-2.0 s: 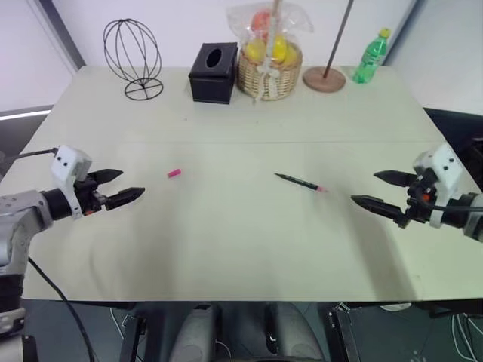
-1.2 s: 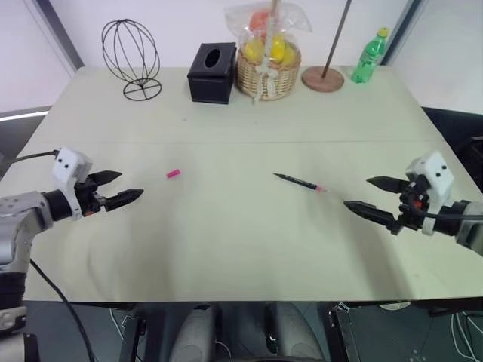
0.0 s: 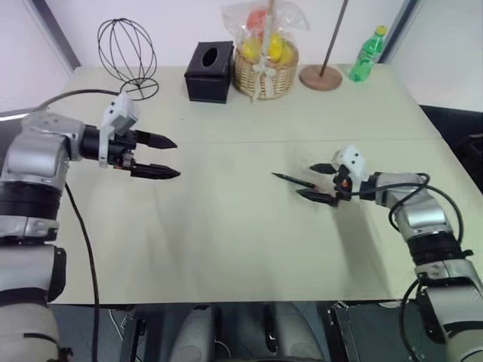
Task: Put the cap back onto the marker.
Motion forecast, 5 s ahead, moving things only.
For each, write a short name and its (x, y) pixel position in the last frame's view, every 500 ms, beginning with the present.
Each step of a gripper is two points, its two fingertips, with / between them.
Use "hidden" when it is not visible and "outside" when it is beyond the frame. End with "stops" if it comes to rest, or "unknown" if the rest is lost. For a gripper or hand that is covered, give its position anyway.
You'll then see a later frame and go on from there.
black marker with pink end: (298, 182) (297, 182) (294, 181) (293, 178) (292, 162) (287, 159) (288, 160) (289, 161) (291, 160) (293, 160) (296, 160)
pink marker cap: hidden (171, 173) (167, 175) (166, 175) (168, 174) (169, 174) (170, 174) (171, 173) (174, 172) (177, 172) (182, 169)
left gripper: (178, 146)/(181, 174) (180, 155)/(184, 184) (178, 160)/(183, 189) (168, 158)/(175, 186) (147, 153)/(159, 178) (155, 157)/(169, 179) (159, 163)/(174, 182) (163, 166)/(178, 183) (169, 168)/(178, 178) (177, 170)/(183, 176) (183, 168)/(186, 171)
right gripper: (309, 167)/(295, 191) (298, 167)/(285, 189) (289, 171)/(282, 185) (284, 174)/(282, 178) (281, 158)/(279, 162) (274, 155)/(272, 160) (275, 156)/(273, 161) (276, 157)/(274, 162) (278, 156)/(276, 162) (279, 156)/(277, 161) (282, 156)/(280, 162)

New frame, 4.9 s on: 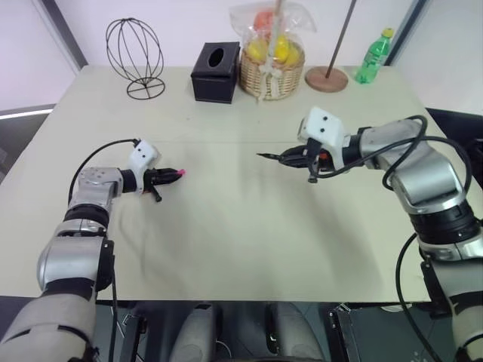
black marker with pink end: (294, 160) (306, 161) (297, 156) (289, 151) (285, 150) stops
pink marker cap: (178, 173) (197, 153) (214, 152) (232, 152) (237, 152) (240, 150) (239, 150) (238, 150) (237, 151) (239, 151) (246, 149)
left gripper: (180, 172)/(183, 175) (198, 152)/(200, 156) (214, 150)/(217, 156) (231, 149)/(233, 155) (236, 149)/(238, 156) (239, 146)/(241, 154) (238, 147)/(240, 154) (238, 147)/(239, 155) (236, 148)/(238, 155) (238, 147)/(240, 155) (245, 146)/(246, 154)
right gripper: (280, 156)/(278, 161) (292, 158)/(290, 164) (283, 153)/(282, 160) (274, 149)/(273, 155) (271, 147)/(270, 154) stops

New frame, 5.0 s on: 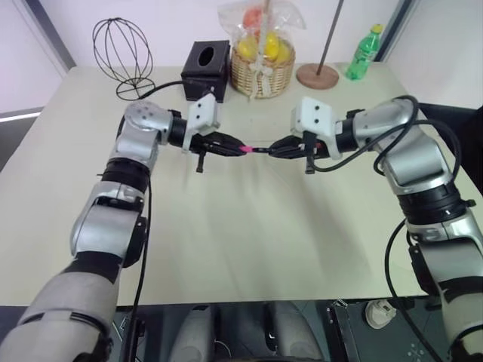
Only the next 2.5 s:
black marker with pink end: (283, 151) (285, 152) (287, 152) (290, 152) (299, 148) (312, 145)
pink marker cap: (246, 149) (252, 150) (255, 152) (258, 150) (269, 142) (285, 134)
left gripper: (246, 146)/(247, 154) (253, 147)/(254, 155) (255, 148)/(257, 155) (256, 147)/(258, 155) (236, 132)/(239, 153) (211, 122)/(217, 155)
right gripper: (269, 148)/(268, 155) (272, 149)/(270, 155) (274, 149)/(273, 156) (277, 149)/(275, 155) (288, 144)/(286, 149) (303, 139)/(301, 144)

